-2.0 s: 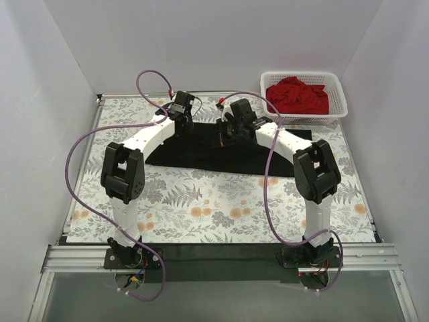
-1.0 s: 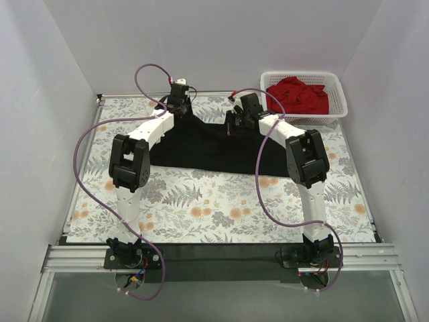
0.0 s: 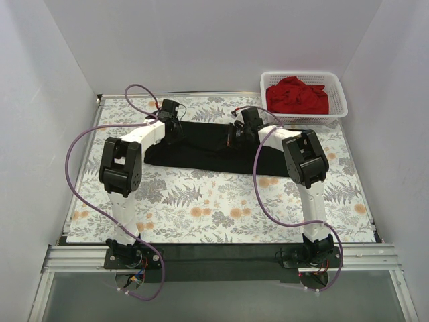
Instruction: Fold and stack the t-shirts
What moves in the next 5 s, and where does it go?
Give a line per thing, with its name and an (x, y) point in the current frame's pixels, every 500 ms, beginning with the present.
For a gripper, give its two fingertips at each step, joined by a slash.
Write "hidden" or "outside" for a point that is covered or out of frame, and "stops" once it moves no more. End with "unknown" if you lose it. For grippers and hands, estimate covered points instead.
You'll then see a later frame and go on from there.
black t-shirt: (229, 149) (229, 149) (229, 149) (229, 149) (229, 149) (229, 149) (226, 148) (223, 146) (219, 145) (213, 143) (210, 139)
robot's left gripper: (179, 142)/(181, 141) (176, 144)/(179, 142) (171, 135)/(179, 132) (179, 138)/(184, 135) (171, 138)/(180, 133) (164, 148)/(171, 144) (162, 155)/(168, 150) (155, 139)/(163, 134) (143, 140)/(151, 134) (137, 136)/(144, 131) (133, 127)/(139, 123)
robot's right gripper: (215, 150)/(216, 150) (213, 152)/(216, 153) (223, 143)/(227, 144) (212, 144)/(215, 145) (252, 139)/(255, 140) (285, 164)/(288, 167) (296, 175)/(299, 179) (281, 185)/(286, 187) (268, 178)/(274, 178) (267, 187)/(273, 187) (246, 212)/(252, 211)

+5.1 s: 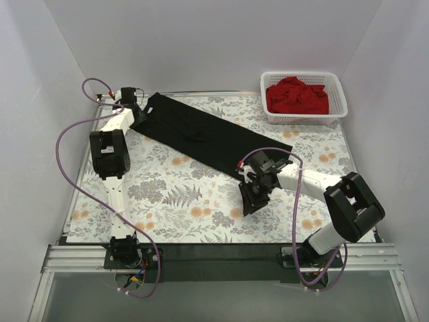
black t-shirt: (209, 138) (206, 142) (206, 145) (207, 148) (206, 154) (203, 163) (200, 171) (197, 167) (194, 161) stops
robot's left gripper: (132, 127)/(140, 122) (125, 130)/(141, 118) (127, 144)/(143, 130) (135, 145)/(151, 132) (144, 144)/(161, 132) (146, 148)/(162, 136) (156, 140)/(172, 132) (164, 137)/(180, 131) (168, 127)/(185, 121) (162, 151)/(182, 141) (170, 223)/(188, 216)
robot's right gripper: (244, 214)/(250, 212) (254, 182)/(260, 180) (232, 207)/(237, 205) (202, 205)/(206, 201) (241, 192)/(246, 189) (205, 227)/(209, 223) (214, 202)/(220, 197) (243, 198)/(254, 194) (243, 194)/(250, 191) (239, 196)/(248, 194) (238, 203)/(246, 201)

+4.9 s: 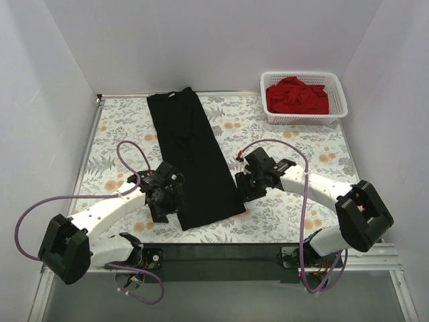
black t-shirt: (194, 161) (194, 161) (194, 161) (194, 161) (194, 161) (194, 161) (198, 176) (192, 163) (191, 154) stops
robot's left gripper: (169, 221)/(187, 214) (174, 232)/(190, 227) (176, 231)/(190, 228) (178, 226)/(193, 221) (175, 230)/(187, 227) (183, 228)/(186, 227) (189, 248)/(192, 248) (184, 218)/(187, 217) (170, 182)/(172, 181) (165, 169)/(168, 168) (163, 172)/(165, 171)
robot's right gripper: (238, 202)/(247, 200) (238, 207)/(246, 204) (239, 210)/(246, 208) (238, 210)/(244, 209) (238, 210)/(244, 209) (240, 210)/(241, 210) (253, 223)/(253, 222) (242, 189)/(243, 189) (224, 158)/(225, 158) (222, 147)/(223, 146) (218, 148)/(219, 148)

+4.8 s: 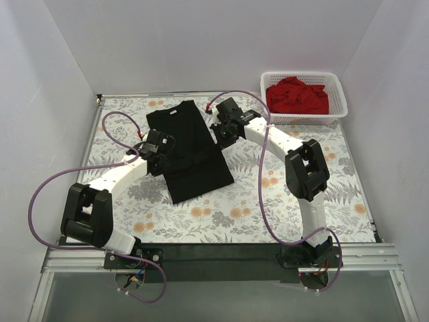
robot's left gripper: (164, 171)/(166, 170) (162, 172)/(165, 171) (163, 168)/(165, 167) (161, 171)/(168, 168) (167, 166)/(181, 160) (180, 188)/(190, 184) (180, 189)/(191, 185) (177, 175)/(186, 172) (167, 151)/(176, 148) (167, 169)/(177, 164) (179, 195)/(182, 192)
robot's right gripper: (219, 148)/(220, 148) (217, 148)/(218, 148) (219, 147)/(219, 147) (218, 148)/(222, 147) (213, 158)/(220, 156) (203, 166)/(208, 165) (193, 143)/(197, 142) (211, 134)/(215, 133) (221, 148)/(226, 146) (219, 166)/(222, 165) (217, 181)/(219, 181)

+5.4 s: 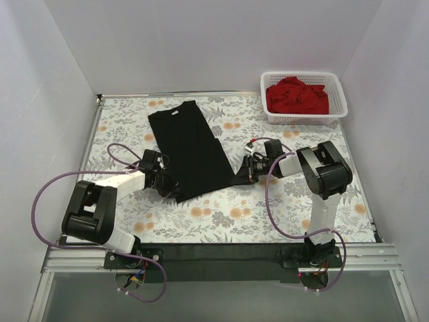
black t-shirt: (192, 152) (192, 153) (192, 153) (197, 155) (212, 160) stops
robot's left gripper: (183, 195)/(185, 193) (168, 191)/(176, 184) (170, 141)/(182, 134) (185, 143)/(193, 140) (201, 148)/(217, 144) (174, 188)/(194, 181) (172, 210)/(188, 205) (176, 211)/(186, 207) (181, 210)/(186, 208) stops
robot's right gripper: (230, 183)/(232, 184) (234, 184)/(237, 185) (243, 174)/(254, 172) (247, 181)/(259, 180) (249, 182)/(261, 180) (250, 192)/(264, 189) (246, 205)/(258, 203) (242, 203)/(254, 201) (242, 207)/(253, 205) (239, 204)/(251, 202) (239, 204)/(247, 202)

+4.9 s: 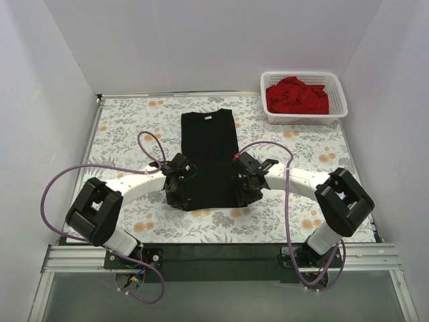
black t-shirt: (212, 160) (212, 160) (214, 176) (214, 171) (216, 166) (217, 162) stops
robot's left gripper: (183, 209)/(186, 208) (183, 209)/(186, 208) (185, 220)/(188, 219) (185, 201)/(188, 200) (183, 173)/(186, 172) (185, 157)/(188, 156) (184, 152)/(187, 151) (183, 154)/(185, 153) (183, 155)/(186, 153) (184, 154)/(187, 153) (174, 153)/(190, 147)
robot's right gripper: (239, 205)/(248, 202) (241, 204)/(242, 204) (249, 218)/(250, 218) (250, 202)/(250, 202) (248, 167)/(249, 167) (247, 153)/(248, 152) (243, 149)/(244, 149) (240, 144)/(241, 144) (241, 150)/(241, 150) (242, 149)/(243, 149) (241, 145)/(248, 144)

